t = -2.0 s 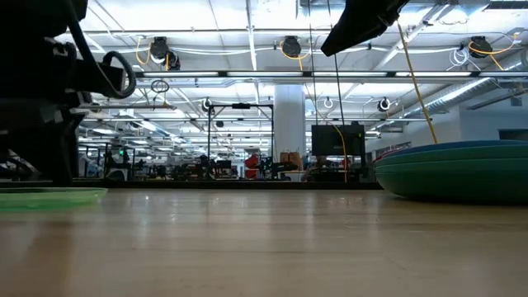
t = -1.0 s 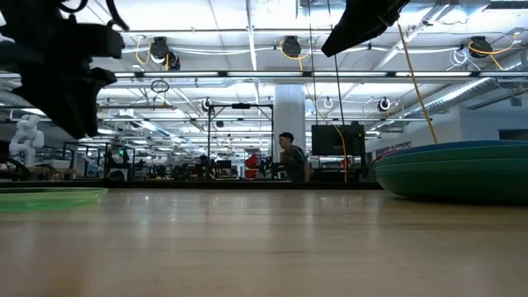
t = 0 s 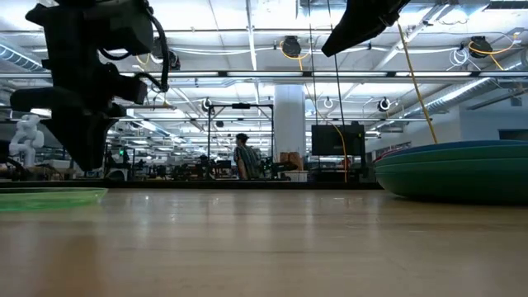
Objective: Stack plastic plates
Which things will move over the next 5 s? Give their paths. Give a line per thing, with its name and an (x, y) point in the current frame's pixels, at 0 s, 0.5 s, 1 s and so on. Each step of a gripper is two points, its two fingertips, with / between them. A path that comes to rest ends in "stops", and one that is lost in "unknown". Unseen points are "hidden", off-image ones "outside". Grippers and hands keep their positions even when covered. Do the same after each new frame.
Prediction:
translucent green plastic plate: (26, 199) (26, 199) (26, 199) (26, 199) (26, 199) (39, 199) (53, 199) (54, 199) (56, 196) (70, 192) (97, 194)
robot's left gripper: (98, 166)/(88, 168) (98, 176)/(87, 178) (97, 177)/(91, 178) (96, 177)/(89, 179) (99, 191)/(83, 196) (105, 194)/(89, 199) (140, 188)/(130, 193) (120, 193)/(104, 197) (117, 194)/(110, 195) (116, 194)/(115, 194) (130, 184)/(130, 184)

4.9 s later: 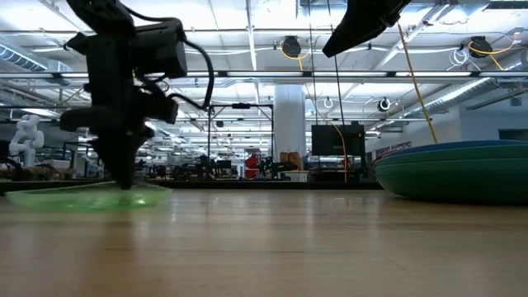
translucent green plastic plate: (89, 196) (151, 177) (194, 153) (227, 126) (243, 117) (255, 111) (260, 109) (261, 114) (272, 123) (328, 99) (403, 90)
robot's left gripper: (124, 189)/(124, 189) (169, 150)/(169, 150) (198, 114)/(198, 115) (215, 94)/(215, 94) (232, 82)/(232, 82) (234, 80)/(234, 80) (234, 80)/(234, 80) (235, 79)/(235, 79) (235, 77)/(239, 77) (217, 52)/(218, 51) (199, 37)/(198, 36)
robot's right gripper: (323, 54)/(326, 56) (331, 62)/(334, 65) (299, 49)/(305, 55) (269, 71)/(276, 79) (270, 81)/(277, 87) (271, 82)/(276, 86) (272, 83)/(275, 85) (274, 84)/(274, 85) (279, 90)/(280, 91) (319, 70)/(319, 71) (411, 74)/(411, 74)

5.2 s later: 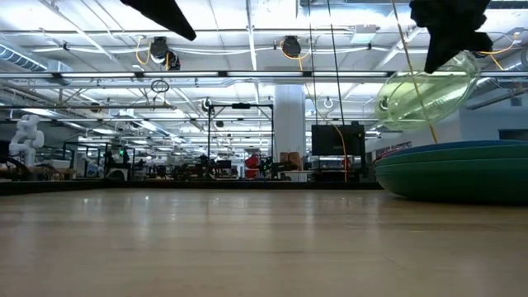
translucent green plastic plate: (427, 92) (438, 109) (447, 124) hidden hidden hidden hidden hidden hidden hidden hidden
robot's left gripper: (195, 37)/(193, 35) (189, 42)/(188, 41) (188, 42)/(187, 42) (188, 42)/(187, 42) (167, 51)/(165, 50) (108, 58)/(94, 52) outside outside outside (37, 198)/(37, 199) (47, 162)/(47, 162)
robot's right gripper: (425, 73)/(425, 73) (438, 88)/(438, 88) (445, 104)/(448, 105) (441, 105)/(451, 107) (384, 76)/(391, 82) (344, 59)/(348, 68) (333, 34)/(335, 44) stops

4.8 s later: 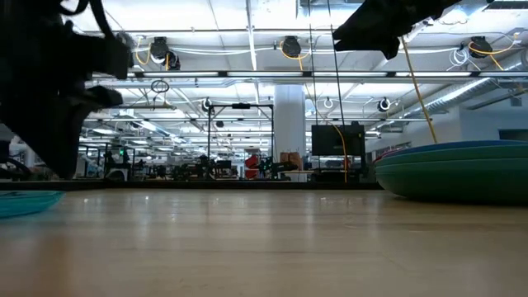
translucent blue plastic plate: (4, 204) (4, 204) (4, 204) (4, 204) (4, 204) (6, 204) (16, 202) (78, 174) (152, 140) (209, 115) (233, 103)
robot's left gripper: (66, 178)/(66, 178) (51, 161)/(50, 161) (57, 163)/(40, 164) (59, 184)/(32, 191) (54, 195)/(25, 202) (49, 197)/(32, 201) (48, 196)/(47, 196) (105, 144)/(105, 145) (168, 91)/(168, 91) (190, 79)/(190, 79) (211, 71)/(211, 71)
robot's right gripper: (333, 36)/(335, 46) (333, 36)/(335, 46) (333, 36)/(335, 46) (333, 36)/(335, 47) (333, 37)/(335, 47) (333, 37)/(335, 47) (334, 37)/(335, 47) (333, 37)/(335, 47) (315, 36)/(317, 46) (283, 33)/(289, 42) (265, 59)/(274, 61)

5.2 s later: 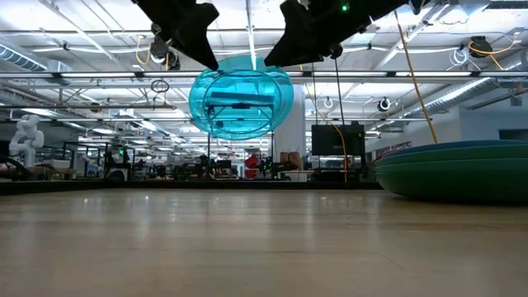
translucent blue plastic plate: (241, 98) (249, 93) (249, 97) (266, 100) (340, 95) (417, 102) hidden hidden hidden hidden hidden
robot's left gripper: (215, 68)/(215, 68) (222, 62)/(222, 62) (221, 62)/(222, 62) (216, 54)/(221, 58) (200, 45)/(205, 48) (197, 44)/(201, 47) (195, 40)/(199, 43) (188, 42)/(192, 45) (182, 43)/(185, 47) (133, 63)/(132, 66) (106, 23)/(103, 20)
robot's right gripper: (265, 62)/(275, 64) (270, 69)/(275, 70) (272, 70)/(273, 70) (278, 74)/(279, 74) (353, 78)/(353, 78) (437, 88)/(437, 88) (437, 88)/(444, 91) (432, 115)/(441, 118) (393, 126)/(399, 128) (357, 65)/(358, 70) (382, 58)/(379, 63)

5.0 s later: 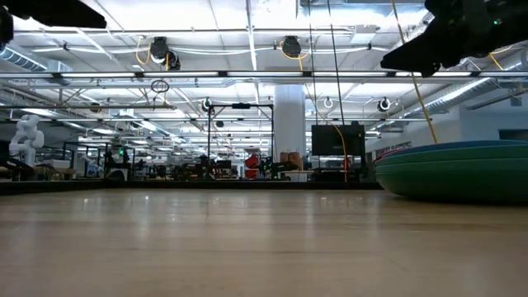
robot's left gripper: (106, 23)/(103, 20) (114, 31)/(116, 26) (152, 16)/(138, 13) (121, 36)/(103, 28) (108, 57)/(90, 50) (118, 66)/(104, 60) stops
robot's right gripper: (382, 58)/(379, 63) (396, 57)/(393, 62) (397, 55)/(394, 60) (396, 57)/(393, 62) (403, 62)/(399, 67) (400, 79)/(397, 82) stops

